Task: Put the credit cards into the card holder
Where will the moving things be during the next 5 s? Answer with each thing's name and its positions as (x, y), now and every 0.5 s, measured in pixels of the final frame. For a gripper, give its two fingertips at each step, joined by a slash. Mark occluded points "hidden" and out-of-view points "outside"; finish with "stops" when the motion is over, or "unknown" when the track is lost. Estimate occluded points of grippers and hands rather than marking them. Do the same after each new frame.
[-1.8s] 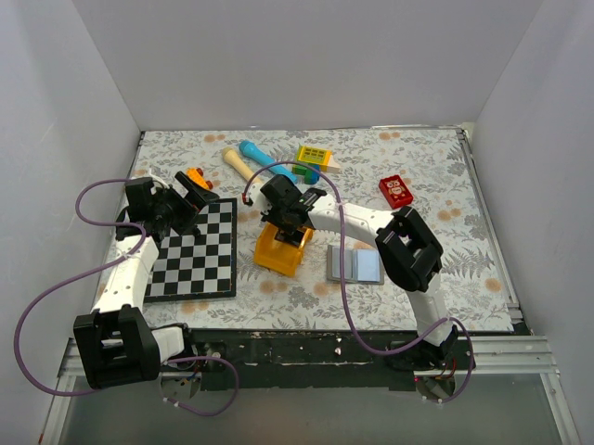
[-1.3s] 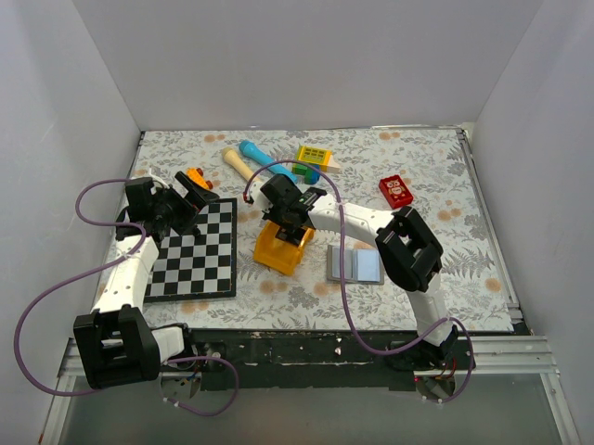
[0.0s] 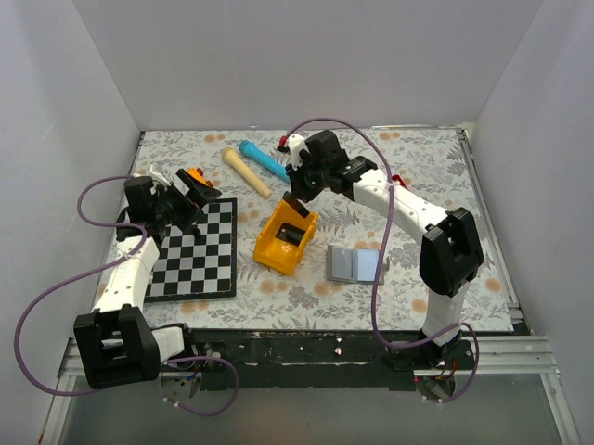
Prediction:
robot's left gripper: (203, 211)/(220, 192) (209, 209)/(226, 191) (240, 200)/(255, 191) (263, 200)/(276, 191) (279, 197)/(292, 189) (283, 199)/(296, 190) (284, 198)/(296, 190) (283, 201)/(296, 192) (283, 199)/(296, 191) (282, 200)/(296, 192) (293, 198)/(302, 193)
robot's right gripper: (291, 195)/(291, 195) (291, 208)/(291, 208) (296, 186)/(296, 186) (295, 190)/(295, 190) (297, 190)/(297, 190) (301, 194)/(301, 194) (304, 195)/(304, 195) (303, 195)/(303, 195) (300, 200)/(300, 200) (305, 200)/(305, 200) (310, 190)/(310, 190)

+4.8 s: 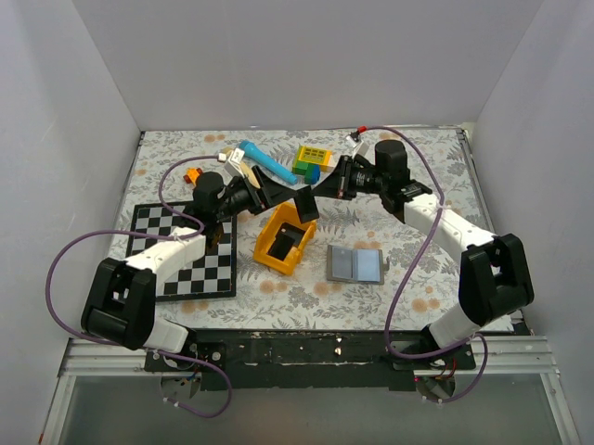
black credit card: (306, 204) (304, 199) (306, 197) (309, 196) (335, 213) (359, 262) (360, 264) (362, 263) (362, 264) (359, 262) (357, 263)
robot's left gripper: (285, 198)/(296, 192) (301, 199)/(305, 196) (304, 196)/(305, 196) (306, 193)/(307, 193) (302, 205)/(310, 202) (330, 240)/(343, 240) (327, 258)/(341, 259) (325, 262)/(339, 263) stops
robot's right gripper: (311, 191)/(311, 191) (311, 186)/(311, 186) (310, 187)/(312, 188) (312, 189)/(312, 189) (346, 204)/(346, 204) (363, 258)/(363, 258) (365, 258)/(365, 258) (367, 257)/(367, 257) (368, 259)/(368, 259) (363, 258)/(363, 258) (362, 259)/(362, 259)

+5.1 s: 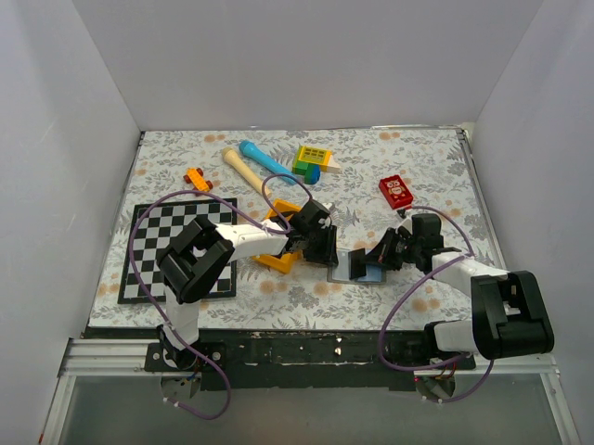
robot's right gripper: (362, 259)/(362, 259) (362, 260)/(362, 260) (359, 261)/(359, 261) (351, 263)/(351, 263) (352, 264)/(359, 268) (368, 271)/(368, 271) (365, 273)/(365, 273) (359, 274)/(359, 274) (356, 274)/(356, 274) (361, 272)/(361, 272) (361, 273)/(361, 273)

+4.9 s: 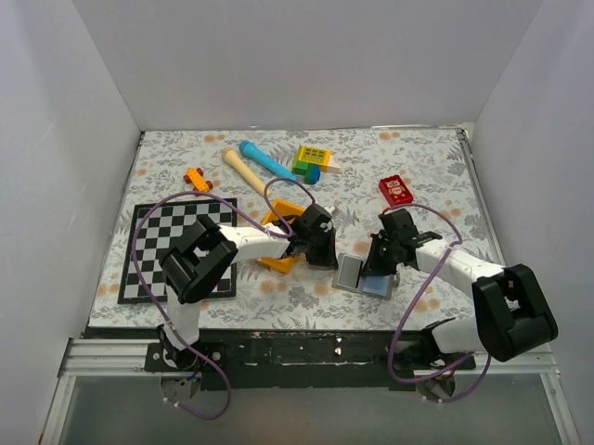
robot's right gripper: (362, 272)/(362, 272) (359, 272)/(359, 272) (355, 271)/(355, 271) (354, 268)/(354, 268) (365, 273)/(365, 273) (364, 277)/(364, 277) (358, 276)/(358, 276) (360, 274)/(360, 274) (378, 276)/(380, 277) (374, 284)/(374, 284) (360, 278)/(360, 278)

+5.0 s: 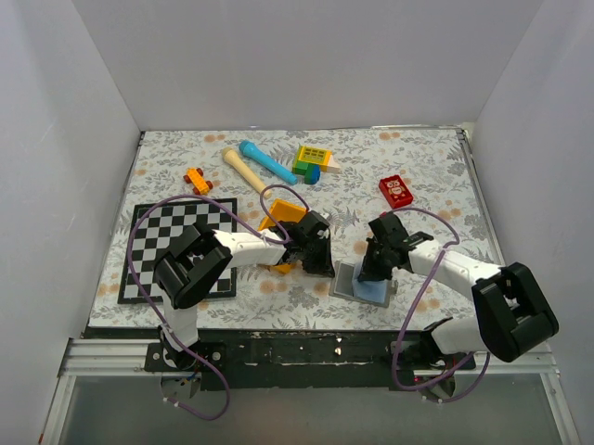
black credit card: (346, 279) (340, 277) (331, 276) stops
grey card holder with blue sleeves: (361, 284) (356, 280) (346, 275) stops
robot's left gripper: (333, 274)/(334, 274) (328, 272)/(330, 272) (328, 263)/(331, 263) (336, 271)/(337, 271) (340, 273)/(341, 273) (342, 273)/(343, 273) (341, 271)/(342, 272) (336, 267)/(337, 267) (326, 254)/(328, 254) (334, 264)/(336, 265) (334, 273)/(335, 273)
robot's right gripper: (359, 278)/(359, 278) (351, 275)/(351, 275) (341, 269)/(341, 269) (340, 268)/(340, 268) (340, 268)/(340, 268) (357, 273)/(357, 273) (357, 276)/(357, 276) (354, 277)/(354, 277) (349, 269)/(349, 269) (349, 273)/(349, 273) (357, 275)/(357, 275)

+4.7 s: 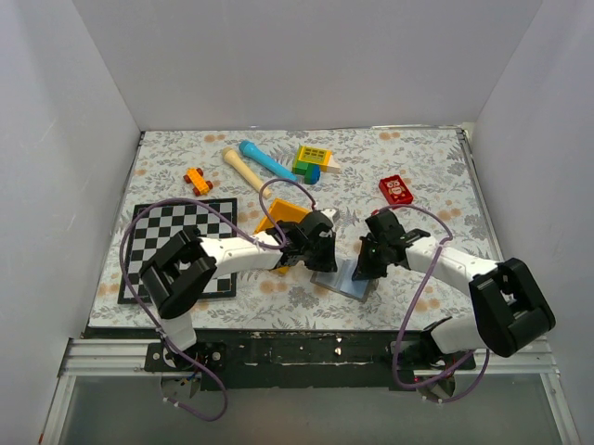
robot's left gripper: (335, 269)/(336, 269) (334, 272)/(335, 273) (327, 270)/(328, 270) (313, 213)/(316, 213) (231, 204)/(246, 194) (204, 203)/(219, 186) (207, 205)/(221, 188) (201, 204)/(215, 186) (201, 204)/(215, 186) (203, 208)/(217, 190) (203, 209)/(217, 191)
robot's right gripper: (354, 277)/(354, 277) (357, 272)/(357, 272) (360, 264)/(360, 264) (347, 234)/(359, 234) (289, 227)/(307, 215) (269, 235)/(280, 218) (272, 246)/(283, 227) (277, 247)/(286, 228) (278, 243)/(284, 232) (283, 237)/(286, 232) (292, 227)/(295, 222)

